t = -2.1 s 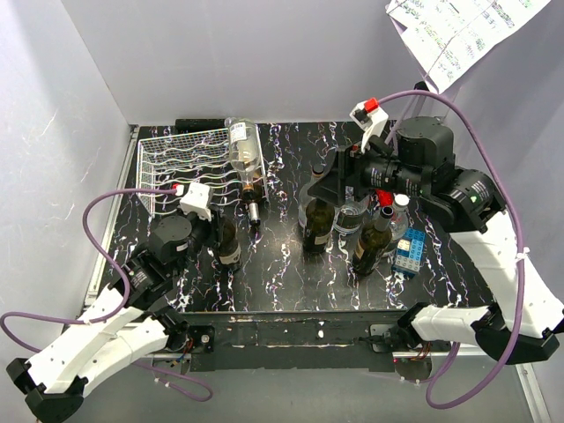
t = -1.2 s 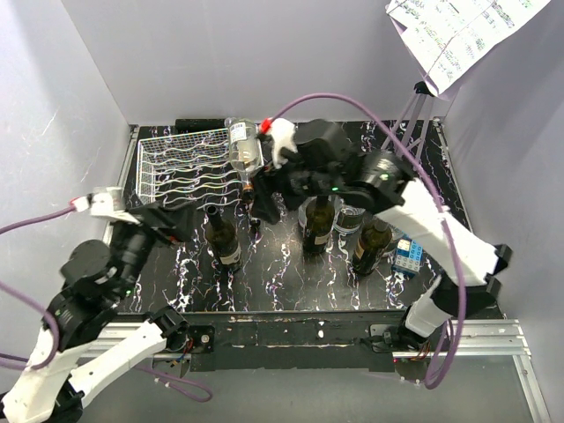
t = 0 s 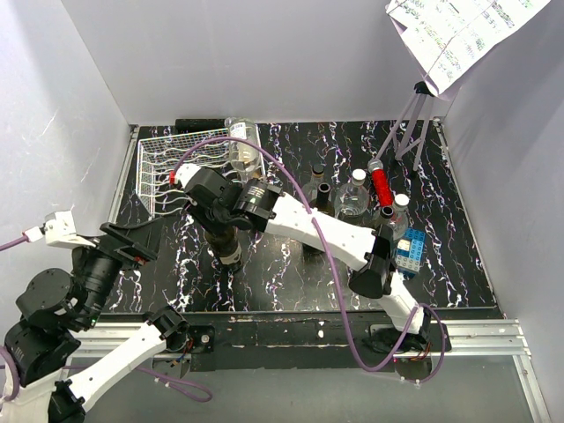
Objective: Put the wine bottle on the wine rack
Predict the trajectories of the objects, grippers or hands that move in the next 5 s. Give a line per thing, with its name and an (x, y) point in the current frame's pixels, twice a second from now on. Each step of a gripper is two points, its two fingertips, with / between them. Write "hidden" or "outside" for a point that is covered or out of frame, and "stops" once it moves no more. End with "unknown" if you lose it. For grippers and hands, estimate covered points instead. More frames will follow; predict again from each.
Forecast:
dark wine bottle with cream label: (226, 241) (246, 227) (268, 231) (273, 233) (276, 233) (270, 227) (264, 218) (258, 219) (252, 225) (251, 226) (244, 223)
robot's left gripper: (142, 223)/(166, 216) (201, 235)/(225, 240) (256, 224)/(273, 250) (277, 235)/(284, 264) (281, 239)/(285, 263) (271, 226)/(282, 250) (250, 205)/(261, 233) (241, 195)/(248, 223) (245, 200)/(249, 228) (245, 201)/(249, 228) (238, 191)/(248, 225)
robot's right gripper: (208, 225)/(216, 216) (234, 207)/(244, 199) (263, 209)/(272, 199) (267, 216)/(275, 206) (272, 205)/(280, 196) (271, 206)/(294, 184) (311, 174)/(335, 158) (293, 225)/(310, 210) (285, 248)/(299, 233) (283, 253)/(290, 245) (282, 249)/(289, 240)

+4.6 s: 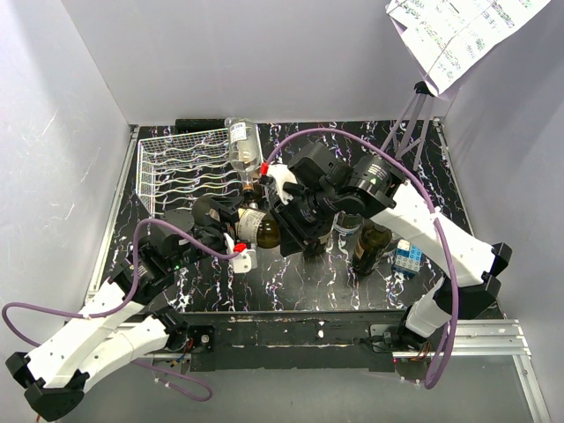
dark wine bottle with cream label: (251, 226) (241, 222) (231, 218) (221, 214) (222, 217) (224, 220) (223, 216) (222, 213) (222, 206) (220, 195) (219, 188)
robot's left gripper: (245, 201)/(249, 228) (233, 188)/(246, 221) (179, 192)/(212, 219) (155, 183)/(193, 197) (157, 199)/(192, 205) (151, 205)/(184, 209) (133, 210)/(163, 213) (133, 211)/(165, 214) (133, 215)/(164, 218) (147, 217)/(178, 217) (176, 220)/(208, 219)
robot's right gripper: (283, 253)/(290, 245) (282, 245)/(289, 237) (285, 238)/(295, 231) (246, 255)/(256, 249) (238, 260)/(248, 254) (239, 257)/(249, 252) (235, 253)/(245, 249) (237, 246)/(247, 242) (233, 242)/(243, 238) (229, 229)/(238, 226) (225, 219)/(234, 216)

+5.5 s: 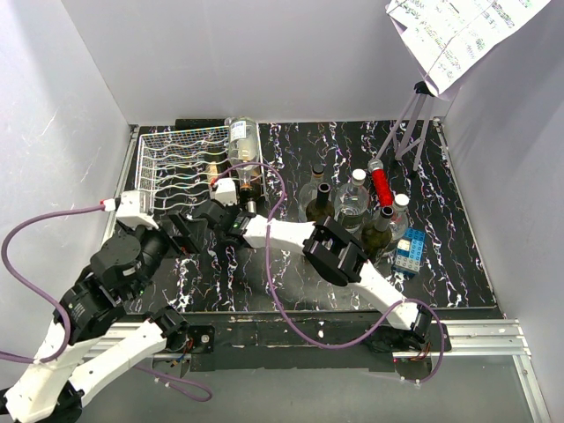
green wine bottle with white label: (318, 223) (318, 223) (318, 223) (318, 223) (318, 223) (318, 223) (318, 223) (318, 223) (317, 225) (314, 228) (300, 244)
robot's left gripper: (176, 220)/(207, 218) (171, 220)/(202, 218) (168, 223)/(199, 221) (169, 224)/(199, 222) (159, 229)/(189, 228) (151, 231)/(179, 234) (181, 240)/(208, 250) (186, 243)/(212, 253) (187, 245)/(213, 254) (197, 247)/(223, 257) (233, 241)/(255, 254)
robot's right gripper: (223, 215)/(233, 214) (223, 211)/(232, 210) (220, 207)/(230, 206) (212, 197)/(238, 195) (202, 195)/(232, 189) (216, 187)/(246, 177) (312, 174)/(348, 166) (318, 199)/(346, 190) (316, 196)/(335, 190) (313, 198)/(325, 194) (300, 211)/(311, 205)

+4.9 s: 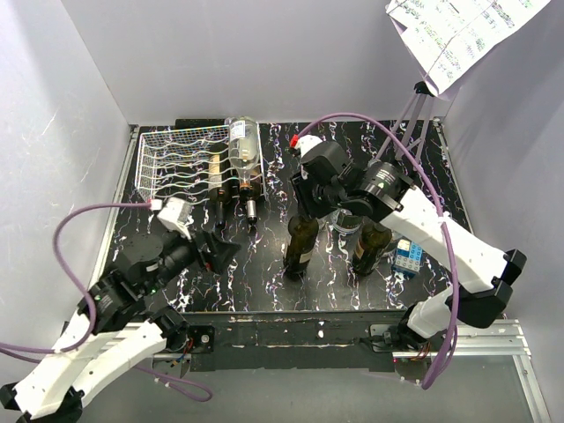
green wine bottle with white label: (301, 241) (294, 255) (293, 269) (294, 268) (290, 261) (276, 243) (266, 238) (268, 240) stops
robot's left gripper: (217, 236)/(243, 245) (274, 248)/(284, 272) (293, 264)/(295, 294) (302, 270)/(302, 300) (297, 272)/(299, 295) (269, 241)/(277, 269) (253, 222)/(259, 250) (256, 219)/(258, 246) stops
robot's right gripper: (301, 209)/(312, 203) (299, 222)/(308, 215) (301, 230)/(309, 223) (304, 229)/(312, 223) (301, 237)/(319, 219) (317, 219)/(341, 199) (305, 223)/(323, 200) (297, 252)/(312, 231) (297, 259)/(309, 243) (294, 259)/(303, 248) (293, 260)/(299, 252)

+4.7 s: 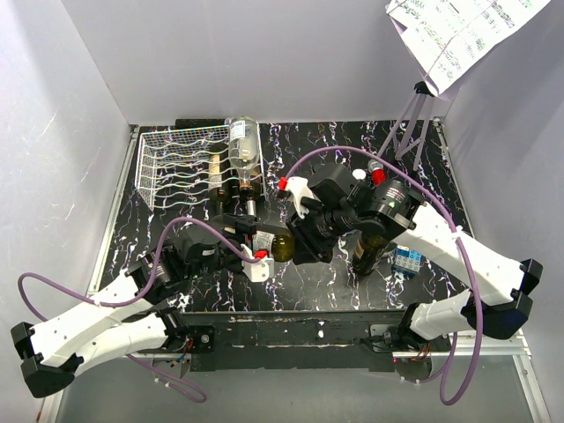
dark wine bottle with cream label: (218, 179) (218, 179) (218, 179) (218, 179) (219, 179) (221, 179) (223, 179) (229, 177) (233, 177) stops
green wine bottle with white label: (269, 241) (266, 244) (284, 222) (287, 216) (272, 226) (257, 234) (241, 242) (235, 234) (229, 224) (224, 213) (219, 201)
white wire wine rack: (200, 165) (200, 165) (200, 165) (200, 165) (202, 165) (204, 166) (206, 166) (212, 167) (216, 167) stops
clear bottle with white label: (243, 150) (243, 150) (243, 150) (243, 150) (245, 149) (247, 149) (249, 148) (255, 146) (260, 145) stops
dark bottle with silver neck: (248, 178) (248, 178) (248, 178) (248, 178) (250, 178) (252, 177) (254, 176) (260, 174) (265, 173) stops
robot's left gripper: (256, 221)/(257, 247) (248, 213)/(256, 248) (219, 205)/(243, 236) (179, 164)/(214, 171) (126, 183)/(151, 165) (138, 180)/(159, 163) (145, 182)/(164, 168) (164, 189)/(183, 176) (125, 188)/(150, 169) (122, 194)/(147, 175) (119, 195)/(145, 176)
robot's right gripper: (295, 260)/(301, 252) (293, 261)/(299, 253) (317, 252)/(325, 244) (320, 247)/(328, 239) (305, 263)/(312, 255) (287, 264)/(294, 256) (271, 263)/(278, 257) (260, 258)/(268, 253) (248, 249)/(257, 246) (235, 240)/(244, 237) (227, 229)/(235, 226)

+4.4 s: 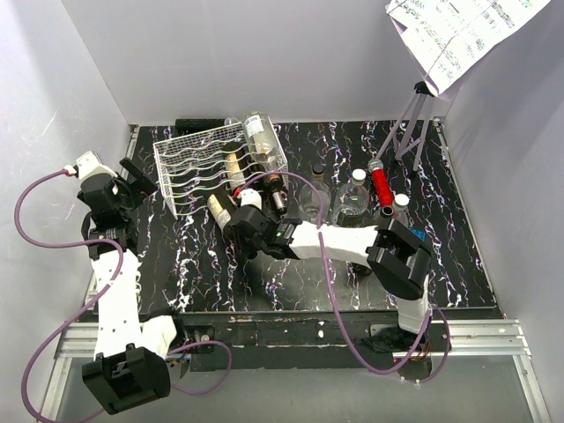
green wine bottle with white label: (225, 215) (220, 203) (215, 190) (211, 178) stops
robot's left gripper: (122, 194)/(147, 175) (119, 195)/(145, 175) (120, 196)/(146, 176) (121, 196)/(147, 176) (123, 196)/(148, 177) (129, 196)/(154, 178) (152, 187)/(176, 175) (192, 178)/(207, 187) (196, 179)/(210, 191) stops
robot's right gripper: (237, 242)/(246, 239) (228, 230)/(237, 227) (219, 220)/(228, 216) (222, 207)/(231, 204) (216, 207)/(226, 205) (209, 204)/(232, 198) (246, 196)/(273, 183) (364, 195)/(399, 190) (379, 209)/(411, 209) (381, 205)/(412, 205) (374, 214)/(395, 213)

